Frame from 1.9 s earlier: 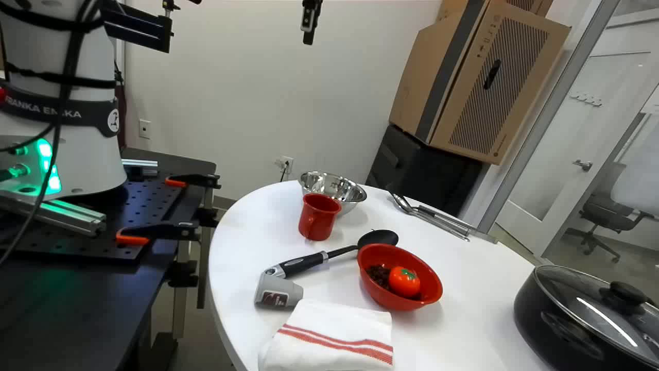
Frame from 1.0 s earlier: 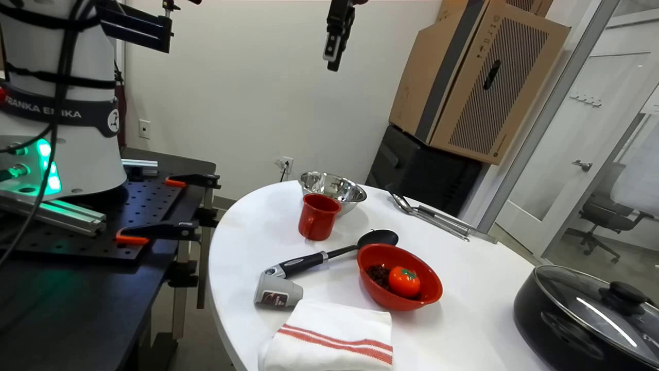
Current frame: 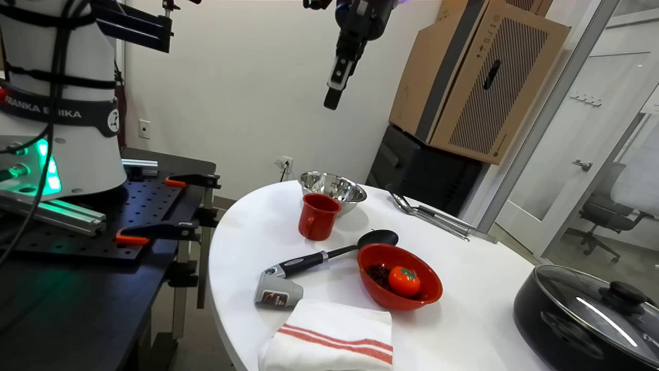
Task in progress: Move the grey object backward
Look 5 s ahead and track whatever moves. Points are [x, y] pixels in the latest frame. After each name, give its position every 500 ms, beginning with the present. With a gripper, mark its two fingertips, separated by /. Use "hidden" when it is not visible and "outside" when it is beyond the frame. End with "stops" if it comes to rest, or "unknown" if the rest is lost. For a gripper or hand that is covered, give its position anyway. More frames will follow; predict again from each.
small grey cup: [278, 293] [278, 293] [278, 293] [278, 293] [278, 293] [278, 293] [278, 293] [283, 297] [292, 290] [305, 280] [317, 278]
gripper: [337, 89]/[332, 109] [309, 114]/[316, 130] [243, 196]/[277, 194] [249, 222]/[281, 215] [234, 253]/[268, 232] [235, 294]/[267, 265] [247, 310]/[275, 278] [253, 317]/[274, 292] [261, 312]/[271, 300] [284, 247]/[284, 247] [296, 220]/[303, 214]

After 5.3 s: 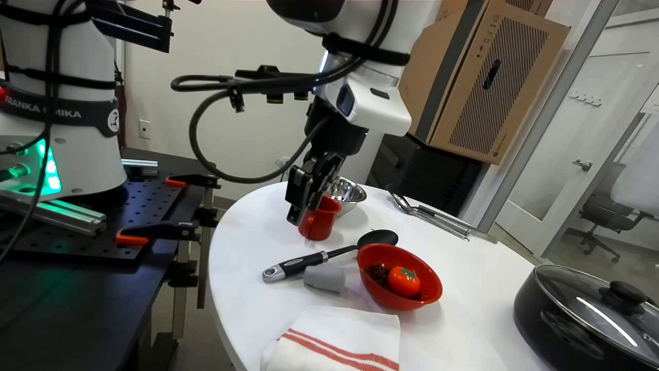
small grey cup: [324, 277] [324, 277] [324, 277] [326, 277] [327, 279] [329, 270] [330, 238] [331, 206] [366, 172] [397, 150] [407, 144]
gripper: [294, 224]/[308, 211] [305, 246]/[329, 221] [315, 280]/[335, 252] [325, 295]/[342, 266] [323, 304]/[339, 275] [323, 304]/[337, 280] [326, 299]/[335, 284] [318, 245]/[329, 233] [369, 183]/[379, 173] [402, 160]/[413, 149] [403, 162]/[413, 150]

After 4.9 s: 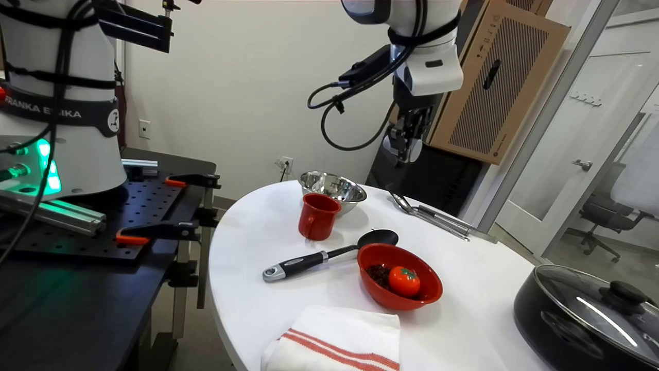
small grey cup: [403, 146] [433, 131] [448, 155] [463, 183] [469, 206] [453, 216] [439, 226] [445, 232] [434, 249] [420, 264] [414, 267]
gripper: [403, 161]/[414, 150] [434, 148]/[444, 135] [474, 137]/[479, 122] [484, 193]/[486, 178] [484, 215]/[481, 200] [478, 215]/[472, 201] [450, 229]/[440, 217] [458, 231]/[445, 221] [466, 230]/[440, 209] [465, 228]/[438, 207] [463, 223]/[437, 201]

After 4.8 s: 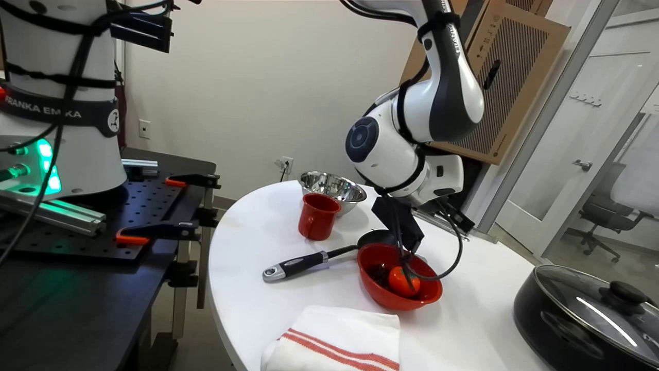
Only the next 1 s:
gripper: [465, 228]/[438, 206] [449, 197]/[430, 175] [461, 154]/[453, 126]

